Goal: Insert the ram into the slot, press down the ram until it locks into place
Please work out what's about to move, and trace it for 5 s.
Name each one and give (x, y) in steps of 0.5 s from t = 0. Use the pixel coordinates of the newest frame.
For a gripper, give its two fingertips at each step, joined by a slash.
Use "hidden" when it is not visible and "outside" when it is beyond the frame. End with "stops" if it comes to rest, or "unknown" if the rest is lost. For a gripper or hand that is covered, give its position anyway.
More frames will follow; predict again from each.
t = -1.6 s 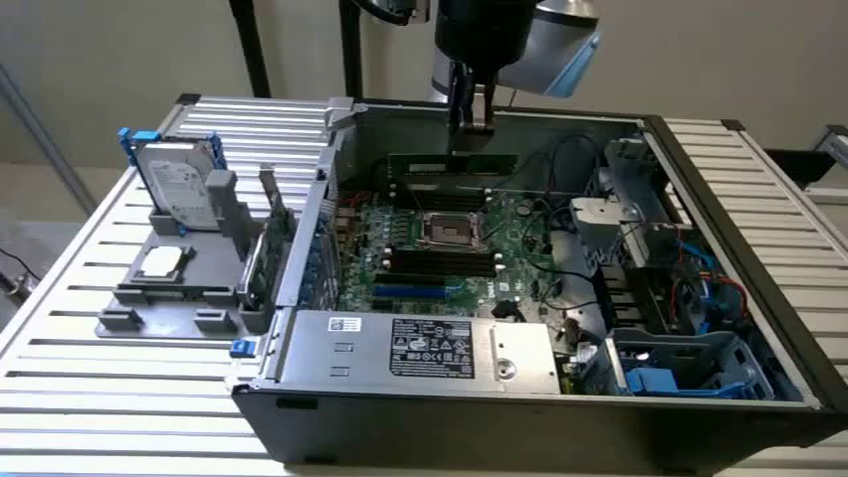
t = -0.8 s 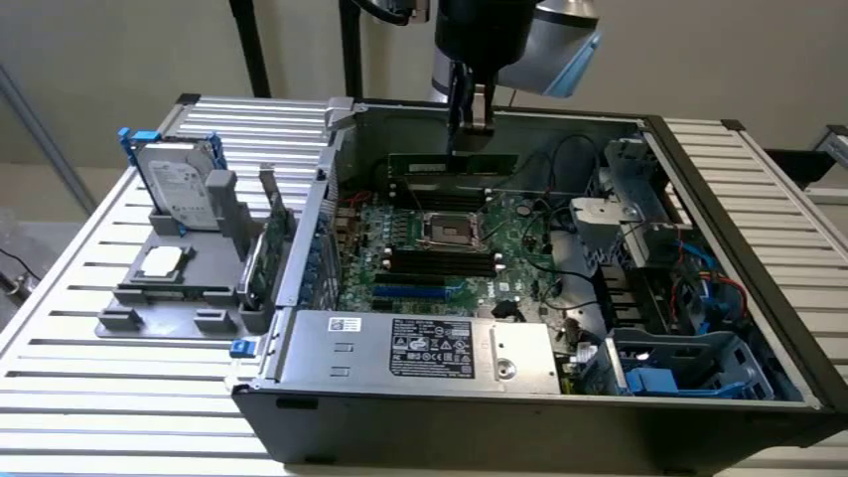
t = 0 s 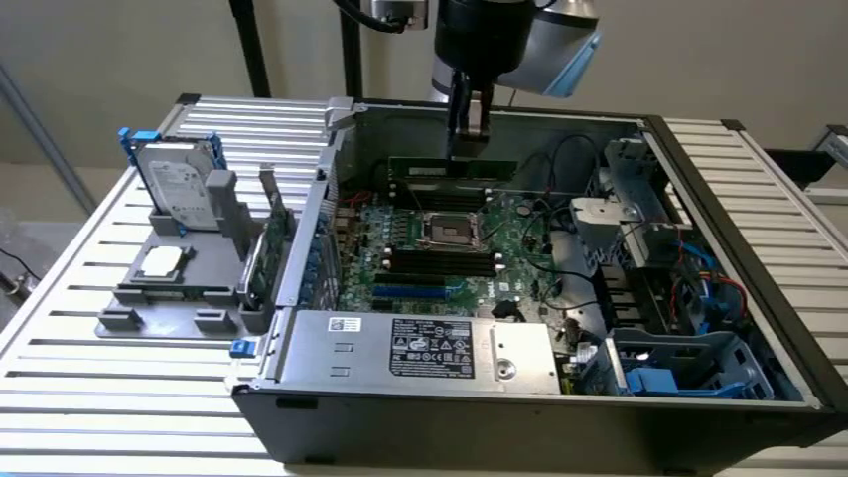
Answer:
green RAM stick: (452, 170) (452, 176) (452, 182) (452, 189) (452, 195) (452, 203) (452, 212) (452, 220) (451, 227) (450, 233) (449, 239)
gripper: (459, 157)/(460, 159) (458, 164)/(458, 166) (457, 170)/(457, 172) (456, 177)/(456, 179) (456, 183)/(456, 185) (457, 191)/(456, 193) (456, 200)/(456, 202) (456, 207)/(455, 209) (455, 213)/(454, 215) (453, 219)/(453, 221) (452, 224)/(452, 226)

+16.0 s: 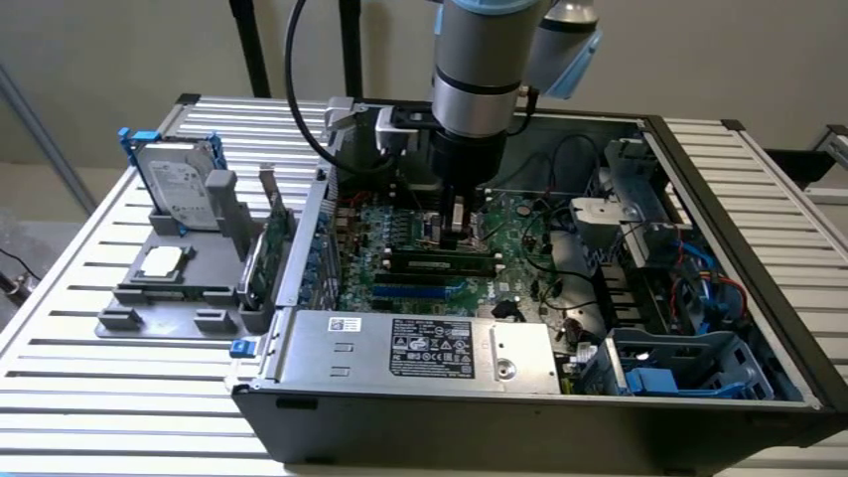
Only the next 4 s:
small yellow object: hidden hidden hidden (16, 153) (85, 119) hidden hidden hidden hidden

